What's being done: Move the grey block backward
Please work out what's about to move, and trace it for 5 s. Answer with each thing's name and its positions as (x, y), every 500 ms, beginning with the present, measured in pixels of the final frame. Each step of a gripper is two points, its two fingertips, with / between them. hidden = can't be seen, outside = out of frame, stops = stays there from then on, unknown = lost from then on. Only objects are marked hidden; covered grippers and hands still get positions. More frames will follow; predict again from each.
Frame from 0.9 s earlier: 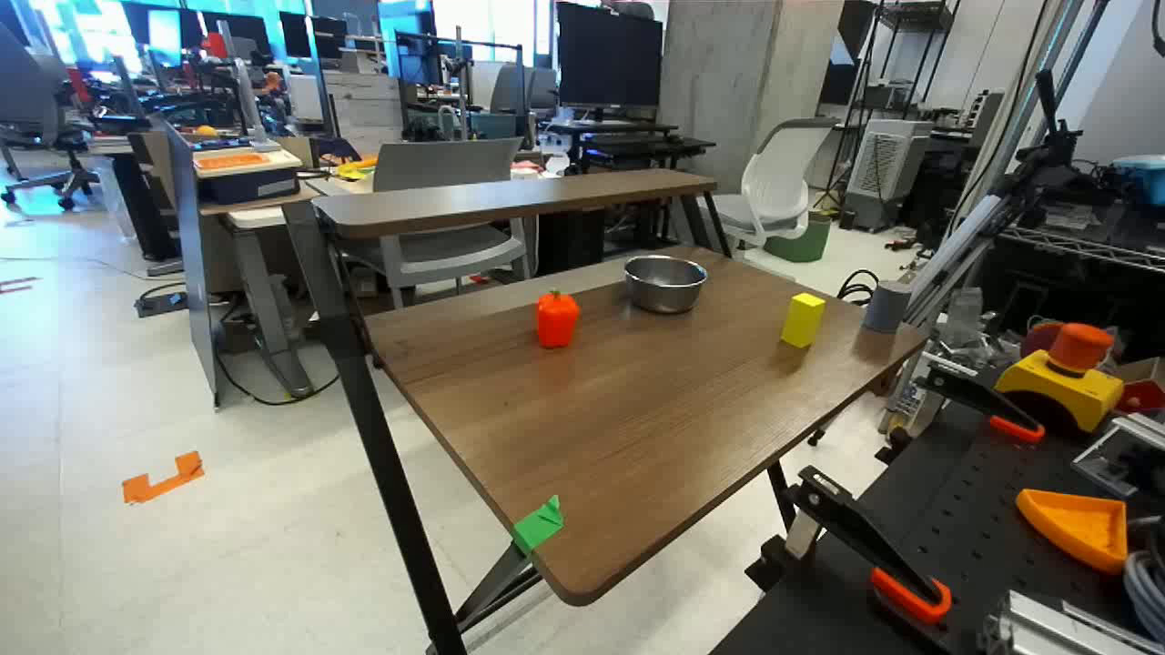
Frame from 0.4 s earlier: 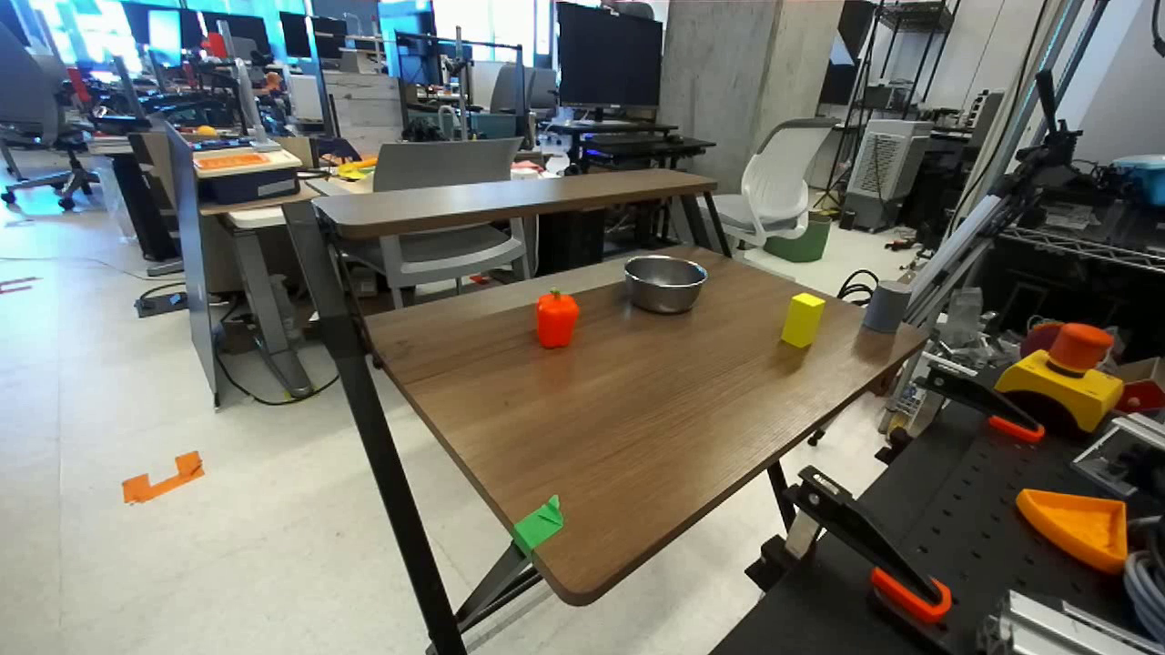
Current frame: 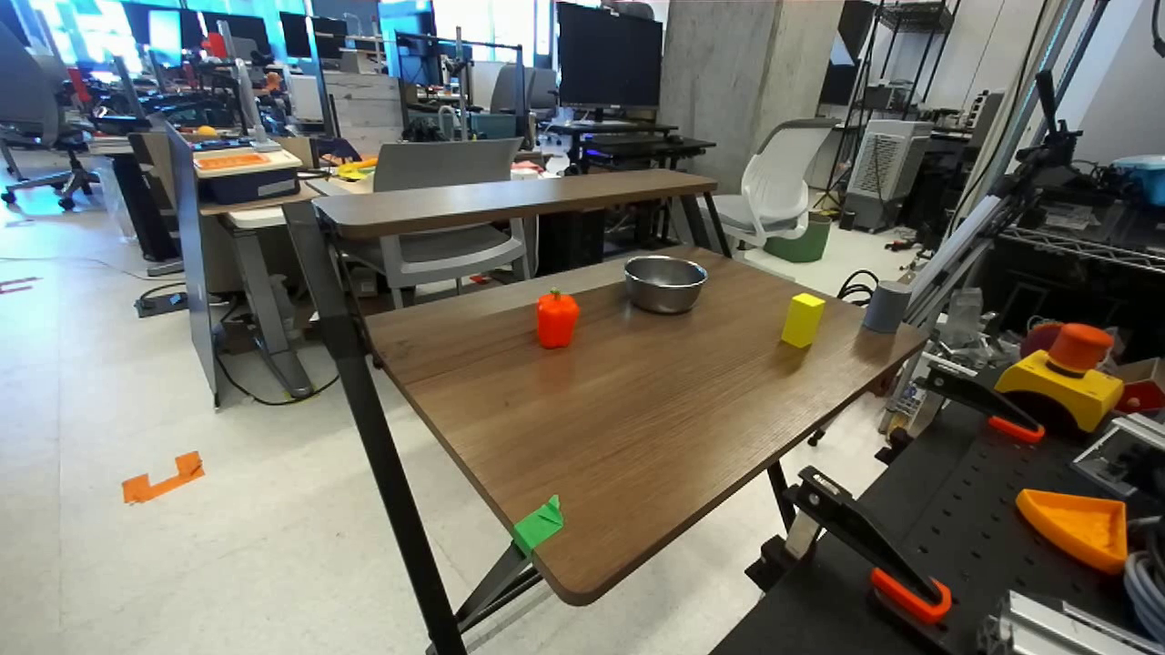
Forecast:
grey block: (886, 306) (886, 306) (886, 306) (886, 306) (886, 306) (886, 306) (886, 301) (853, 243) (799, 214) (775, 233) (762, 258)
gripper: outside (1053, 38)/(1006, 32) (952, 140)/(903, 139) (938, 213)/(895, 224) (931, 258)/(896, 278) (919, 283)/(891, 303) (906, 296)/(891, 308) (872, 239)/(854, 247) (816, 209)/(796, 210) (787, 238)/(767, 240) (779, 258)/(757, 261)

